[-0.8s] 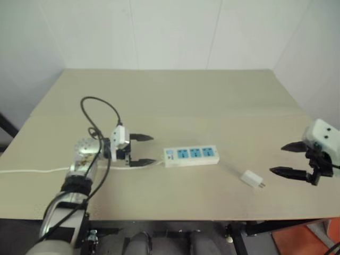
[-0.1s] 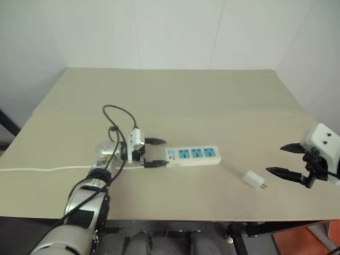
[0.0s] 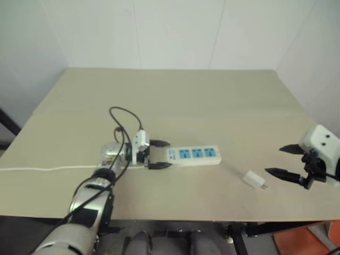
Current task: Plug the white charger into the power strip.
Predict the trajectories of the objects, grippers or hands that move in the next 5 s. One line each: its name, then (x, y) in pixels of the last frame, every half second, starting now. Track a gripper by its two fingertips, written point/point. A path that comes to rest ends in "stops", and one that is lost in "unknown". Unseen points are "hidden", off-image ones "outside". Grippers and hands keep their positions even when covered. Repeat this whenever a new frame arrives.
white power strip with blue sockets: (194, 156) (194, 156) (193, 156) (194, 158) (198, 163) (200, 166) (199, 166) (198, 165) (197, 165) (196, 167) (195, 168)
white charger: (255, 180) (255, 180) (255, 180) (256, 181) (258, 181) (258, 182) (247, 174) (218, 154) (193, 139) (186, 148) (185, 153)
left gripper: (170, 144)/(173, 164) (176, 147)/(180, 167) (176, 148)/(180, 167) (177, 150)/(181, 168) (180, 153)/(183, 171) (181, 155)/(184, 174) (181, 155)/(184, 174) (180, 154)/(183, 173) (179, 155)/(182, 173) (178, 156)/(180, 175) (177, 157)/(179, 177)
right gripper: (279, 149)/(265, 169) (278, 155)/(263, 175) (273, 152)/(260, 172) (266, 157)/(254, 176) (256, 162)/(245, 180) (253, 167)/(241, 183) (243, 164)/(233, 176) (213, 145)/(207, 154) (188, 131)/(185, 137) (183, 139)/(180, 146) (182, 144)/(179, 152)

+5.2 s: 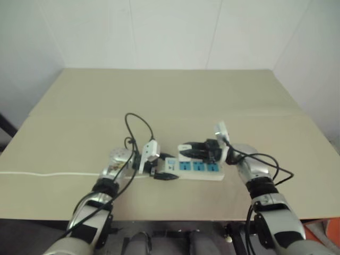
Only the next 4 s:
white charger: (185, 153) (186, 157) (186, 159) stops
left gripper: (176, 158)/(179, 177) (177, 159)/(180, 178) (176, 159)/(178, 178) (176, 159)/(178, 178) (175, 160)/(178, 180) (176, 156)/(175, 178) (137, 163)/(134, 187) (137, 164)/(134, 187) (142, 157)/(141, 180)
right gripper: (182, 145)/(179, 152) (183, 149)/(181, 157) (182, 152)/(180, 160) (182, 152)/(180, 160) (183, 149)/(182, 169) (188, 151)/(185, 172) (244, 145)/(242, 169) (263, 156)/(259, 181) (265, 157)/(260, 182)

